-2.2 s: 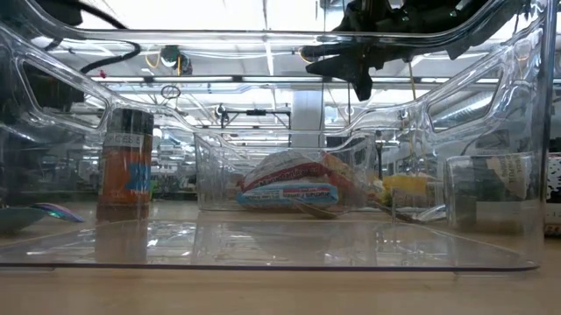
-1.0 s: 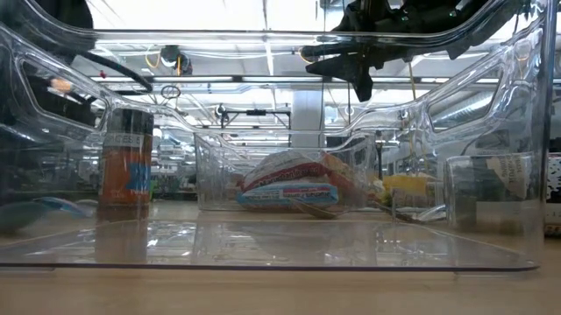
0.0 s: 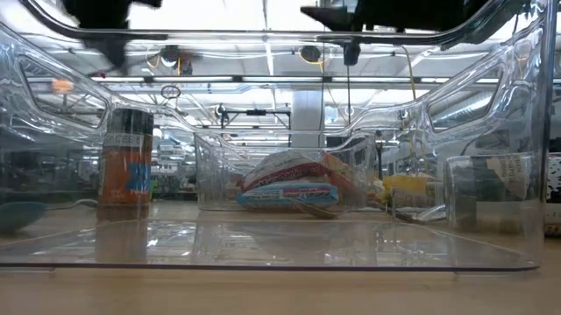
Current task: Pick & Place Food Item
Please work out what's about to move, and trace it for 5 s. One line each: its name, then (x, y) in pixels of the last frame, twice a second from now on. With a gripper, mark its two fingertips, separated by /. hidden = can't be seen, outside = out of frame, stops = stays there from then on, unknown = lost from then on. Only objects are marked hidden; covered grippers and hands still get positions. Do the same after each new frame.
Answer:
robot's left gripper: (125, 80)/(125, 79) outside outside outside outside outside outside outside outside outside (176, 4)/outside
robot's right gripper: outside/(304, 0) outside outside outside outside outside outside outside outside outside outside

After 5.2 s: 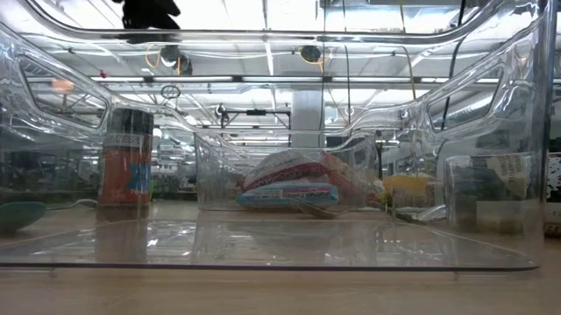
iridescent purple spoon: hidden (280, 10) (263, 57) (255, 120) (261, 162) (262, 163) (259, 181) (256, 200) (254, 214) stops
clear plastic bin: (265, 151) (265, 151) (265, 151) (270, 151) (280, 150) (284, 147) (286, 148) stops
robot's left gripper: (181, 30)/(180, 15) (213, 34)/(211, 14) (218, 30)/(217, 10) (217, 28)/(215, 7) (217, 29)/(215, 8) (217, 28)/(215, 7) (217, 3)/outside outside (94, 85)/(105, 66) (56, 146)/(76, 139) (78, 157)/(97, 150)
robot's right gripper: outside (290, 1)/(289, 7) (309, 98)/(309, 102) (329, 144)/(329, 147) (331, 173)/(331, 175) (329, 171)/(329, 175) (311, 126)/(311, 138) outside outside outside outside

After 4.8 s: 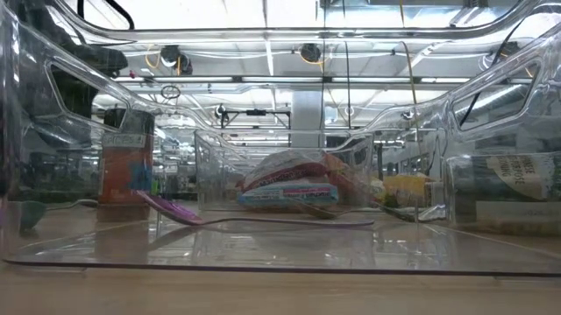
robot's left gripper: (67, 155)/(87, 150) (88, 156)/(103, 149) (37, 195)/(60, 194) (69, 208)/(90, 203) (80, 203)/(103, 198) (74, 184)/(97, 183) (55, 183)/(77, 184) (49, 205)/(71, 209) (62, 214)/(71, 216) (80, 204)/(81, 205) (156, 105)/(157, 105)

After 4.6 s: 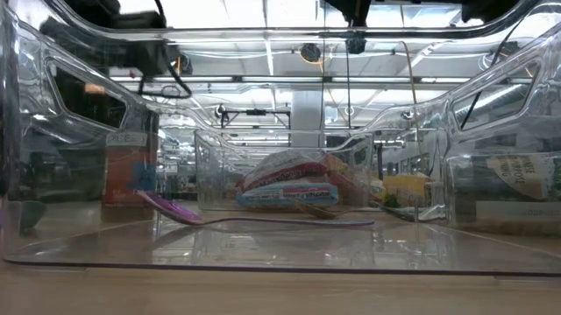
robot's left gripper: (86, 192)/(86, 192) (177, 72)/(177, 72) outside outside outside outside outside outside outside outside outside
robot's right gripper: outside outside outside outside outside outside outside outside outside outside (228, 74)/(228, 74)

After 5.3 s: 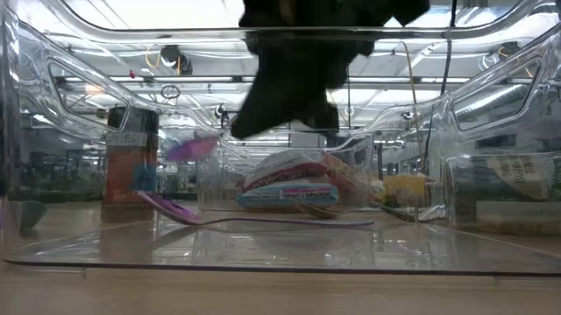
iridescent purple spoon: (240, 128) (256, 164) (248, 157) (253, 179) (265, 220) stops
robot's left gripper: outside outside outside outside outside outside (145, 24)/outside (145, 57)/(139, 29) (152, 108)/(137, 80) (153, 118)/(131, 95) (152, 131)/(127, 112)
robot's right gripper: (240, 122)/(240, 122) (253, 153)/(253, 153) (243, 157)/(243, 157) (238, 134)/(245, 143) outside outside outside outside/(291, 18) (294, 36)/(302, 61) (295, 46)/(302, 76) (296, 49)/(303, 79)

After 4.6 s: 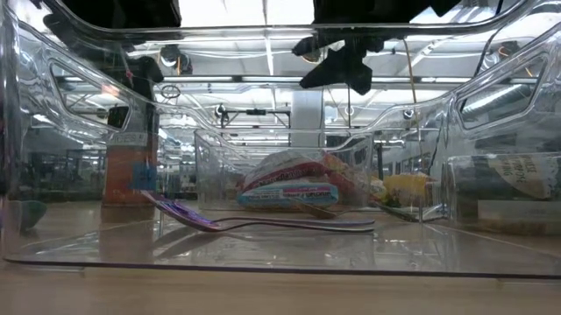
orange spice jar with black lid: (131, 164) (122, 163) (114, 162) (114, 154) (147, 119) (180, 85) (210, 63) (226, 93) (241, 123) (239, 139) (234, 162)
robot's left gripper: (154, 119)/(132, 96) (152, 134)/(128, 116) (153, 142)/(137, 129) (127, 139)/(114, 126) (116, 71)/(110, 50) (151, 15)/(150, 3) (220, 49)/(221, 41) (240, 88)/(245, 83) (243, 109)/(251, 106) (241, 128)/(249, 125) (238, 146)/(247, 143)
robot's right gripper: (295, 47)/(302, 77) (296, 49)/(303, 79) (296, 49)/(303, 79) (296, 50)/(303, 79) (296, 48)/(304, 78) (296, 40)/(303, 72) (299, 38)/(304, 70) (301, 38)/(303, 67) (308, 49)/(311, 71) (310, 54)/(313, 75) (310, 54)/(313, 75)

